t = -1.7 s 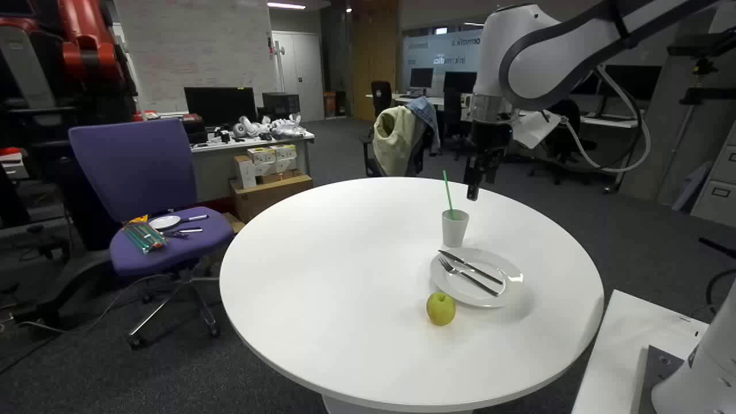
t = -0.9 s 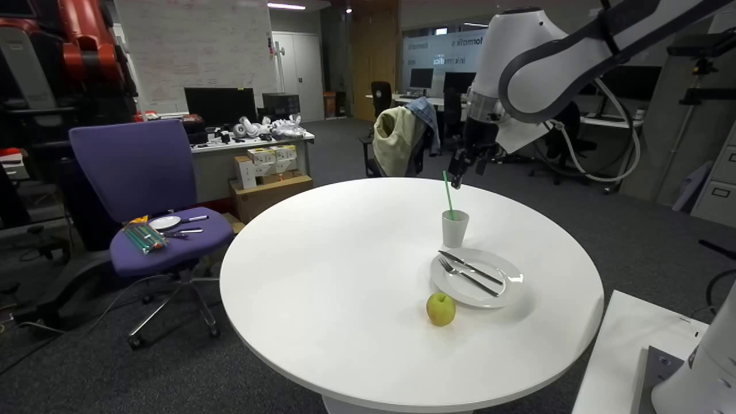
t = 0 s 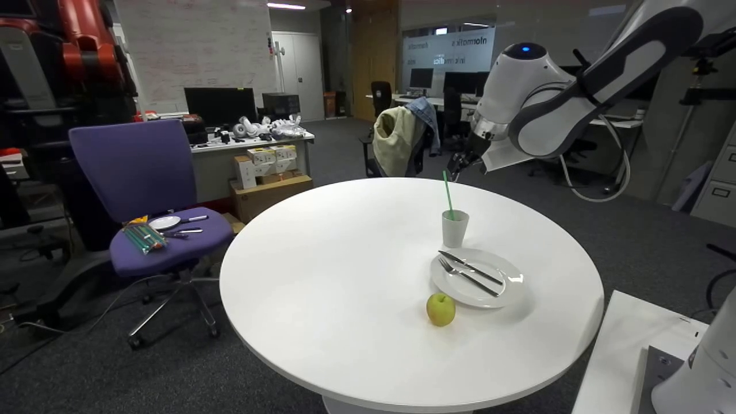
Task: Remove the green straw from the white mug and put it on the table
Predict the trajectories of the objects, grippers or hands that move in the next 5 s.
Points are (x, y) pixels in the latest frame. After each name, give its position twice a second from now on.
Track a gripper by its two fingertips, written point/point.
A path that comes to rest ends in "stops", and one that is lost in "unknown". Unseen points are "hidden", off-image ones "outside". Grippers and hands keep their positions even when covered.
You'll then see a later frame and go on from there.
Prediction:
green straw: (450, 207) (450, 207) (450, 207) (450, 207) (450, 207) (450, 207) (450, 207) (456, 193) (464, 173) (472, 153) (513, 175)
gripper: (480, 172)/(453, 180) (474, 168)/(447, 174) (461, 162)/(434, 164) (458, 170)/(432, 173) (452, 177)/(428, 181) (451, 178)/(429, 183) (449, 179)/(440, 181) (441, 174)/(441, 174) (442, 143)/(442, 144) (464, 122)/(464, 122) (503, 147)/(502, 147)

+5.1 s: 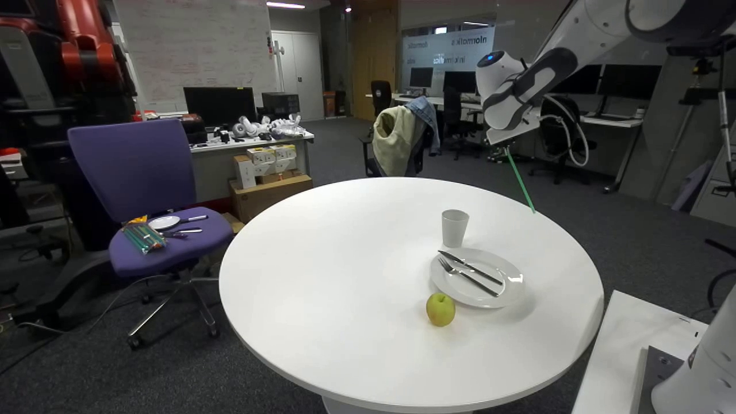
green straw: (519, 178) (503, 219) (509, 221) (515, 220) (514, 223) (506, 228) (508, 232) (509, 235) (504, 238) (499, 241) (497, 243)
gripper: (506, 152)/(506, 152) (497, 194)/(497, 194) (499, 196)/(498, 196) (514, 199)/(514, 199) (506, 200)/(506, 200) (493, 207)/(492, 207) (493, 212)/(492, 212) (494, 219)/(493, 219) (499, 218)/(484, 223) (496, 213)/(472, 217) (489, 187)/(465, 187)

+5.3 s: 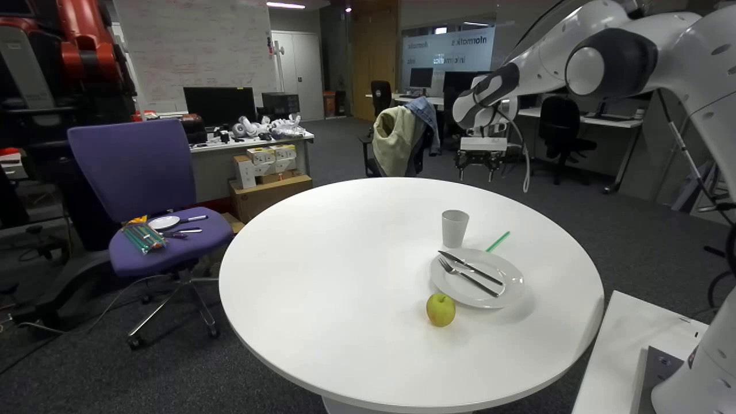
gripper: (489, 180)/(464, 179) (490, 179)/(465, 178) (500, 199)/(475, 196) (510, 220)/(486, 216) (515, 237)/(490, 234) (515, 242)/(498, 240) (509, 238)/(507, 238) (510, 228)/(510, 228) (508, 223)/(499, 225) (511, 222)/(488, 220) (513, 221)/(489, 213)

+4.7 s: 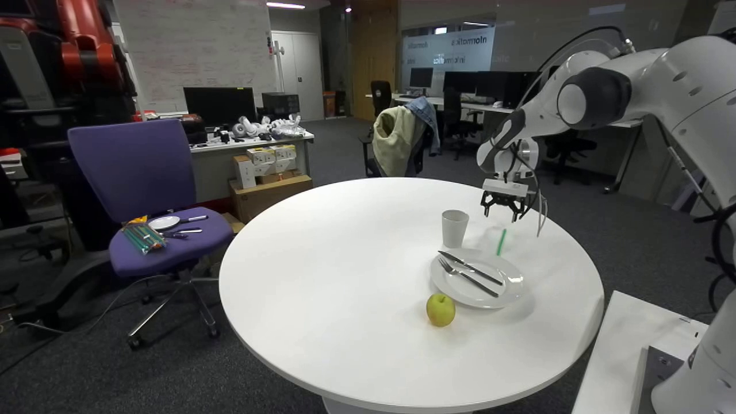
green straw: (501, 243) (501, 243) (501, 243) (502, 243) (505, 243) (509, 244) (506, 240) (512, 237) stops
gripper: (513, 221)/(489, 216) (514, 224)/(489, 215) (512, 237)/(487, 230) (509, 241)/(495, 238) (505, 238)/(505, 238) (506, 229)/(506, 229) (495, 232)/(494, 232) (500, 232)/(500, 233) (501, 230)/(501, 230) (500, 223)/(492, 228) (500, 191)/(484, 196)

